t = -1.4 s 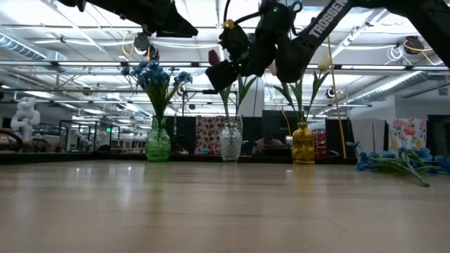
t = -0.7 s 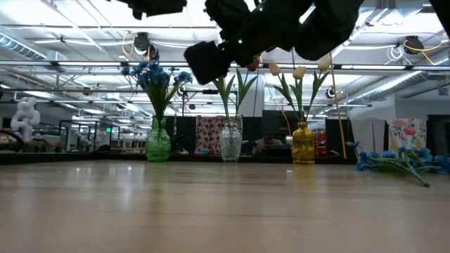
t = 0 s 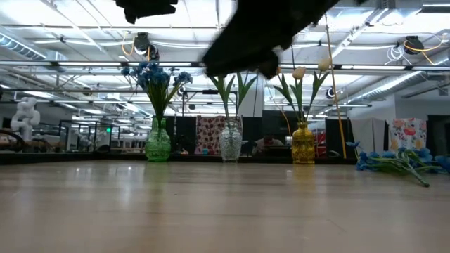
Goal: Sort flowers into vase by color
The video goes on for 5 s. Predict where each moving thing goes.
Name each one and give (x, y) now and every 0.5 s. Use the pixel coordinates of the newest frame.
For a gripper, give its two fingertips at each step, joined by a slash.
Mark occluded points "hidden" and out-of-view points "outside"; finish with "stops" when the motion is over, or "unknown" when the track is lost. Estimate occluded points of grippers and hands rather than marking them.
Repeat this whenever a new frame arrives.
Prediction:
blue flower bunch: (401, 162) (401, 162) (401, 162) (401, 162) (384, 153) (343, 128) (303, 104) hidden hidden (244, 1) (233, 2)
robot's left gripper: (176, 10)/(178, 1) (177, 21)/(177, 11) (181, 36)/(182, 26) (176, 24)/(174, 10) (171, 18)/(168, 3) (172, 20)/(171, 9) (175, 22)/(177, 16) (171, 7)/outside outside outside outside
robot's right gripper: (198, 64)/(201, 73) (368, 53)/(377, 60) (402, 109)/(426, 109) (390, 150)/(424, 145) (394, 178)/(418, 173) (405, 181)/(407, 181) (355, 120)/(356, 120) (312, 5)/(312, 5) outside outside outside

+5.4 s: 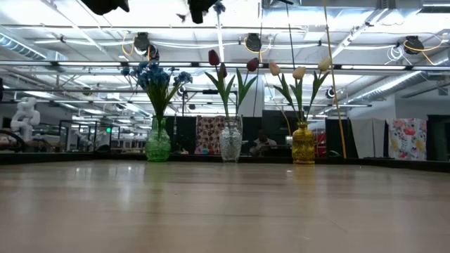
blue flower bunch: (221, 3) hidden hidden hidden hidden hidden hidden (103, 42) (97, 44) (91, 47) (92, 48)
robot's left gripper: outside outside outside outside outside outside (142, 16)/(142, 15) (125, 55)/(125, 54) (113, 72)/(113, 72) (111, 72)/(112, 71) (108, 74)/(109, 73)

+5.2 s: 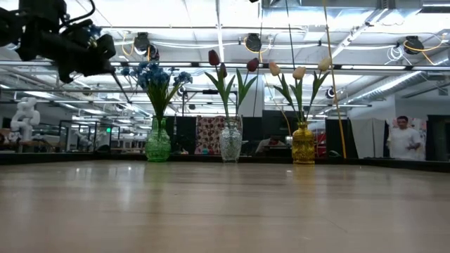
blue flower bunch: (92, 49) (104, 37) (120, 31) (131, 18) (145, 11) (132, 14) (111, 25) (118, 36) (124, 47) (132, 54) (139, 58)
robot's left gripper: (113, 69)/(113, 69) (128, 54)/(129, 53) (139, 54)/(139, 54) (154, 38)/(154, 38) (158, 15)/(158, 15) (145, 31)/(146, 30) (132, 50)/(133, 50) (134, 57)/(135, 57) (141, 66)/(141, 66) (145, 72)/(146, 72) (148, 81)/(149, 81)
robot's right gripper: (252, 0)/outside (251, 6)/outside (251, 6)/outside (252, 7)/outside (258, 12)/(268, 1) (260, 10)/outside stops

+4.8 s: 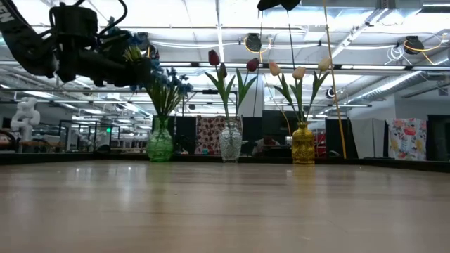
blue flower bunch: (136, 58) (142, 58) (148, 58) (152, 57) stops
robot's left gripper: (148, 79)/(148, 79) (148, 82)/(150, 82) (159, 81)/(160, 81) (161, 79)/(162, 79) (160, 80)/(161, 80) (158, 79)/(161, 79) (159, 77)/(163, 77) (160, 78)/(162, 78) (157, 78)/(165, 78) (152, 79)/(166, 80) (145, 71)/(163, 73)
robot's right gripper: (261, 9)/outside (261, 9)/outside (261, 9)/outside (261, 9)/outside (261, 9)/outside (261, 9)/outside (261, 9)/outside (261, 9)/outside (261, 8)/outside (260, 9)/outside (250, 25)/(260, 17)

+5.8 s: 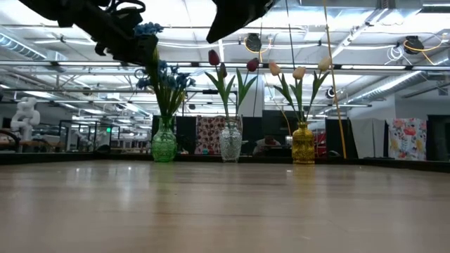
blue flower bunch: (153, 56) (155, 61) (157, 67) (158, 71) (159, 74) (156, 74) (152, 73) (151, 73) (150, 74) (156, 80) (163, 87)
robot's left gripper: (146, 64)/(154, 65) (150, 62)/(155, 63) (154, 76)/(158, 76) (156, 87)/(160, 87) (153, 94)/(160, 94) (140, 86)/(152, 81) (134, 55)/(139, 44) (131, 23)/(137, 15) (132, 50)/(143, 51) (139, 58)/(151, 59) (146, 67)/(153, 68)

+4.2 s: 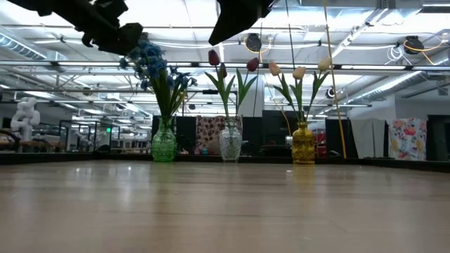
blue flower bunch: (150, 74) (159, 82) (163, 87) stops
robot's left gripper: (133, 54)/(145, 55) (144, 65)/(154, 67) (143, 57)/(151, 57) (135, 32)/(142, 29) (132, 16)/(132, 15) (122, 59)/(122, 59) (117, 82)/(117, 82) (115, 74)/(115, 74) (113, 73)/(113, 73) (111, 60)/(111, 60) (108, 58)/(108, 58)
robot's right gripper: (213, 43)/(222, 37) (213, 43)/(222, 37) (213, 43)/(222, 37) (214, 43)/(222, 37) outside (323, 22)/(323, 22) (334, 66)/(334, 66) (339, 81)/(339, 81) (347, 70)/(347, 70) (354, 57)/(354, 57) (356, 61)/(356, 61)

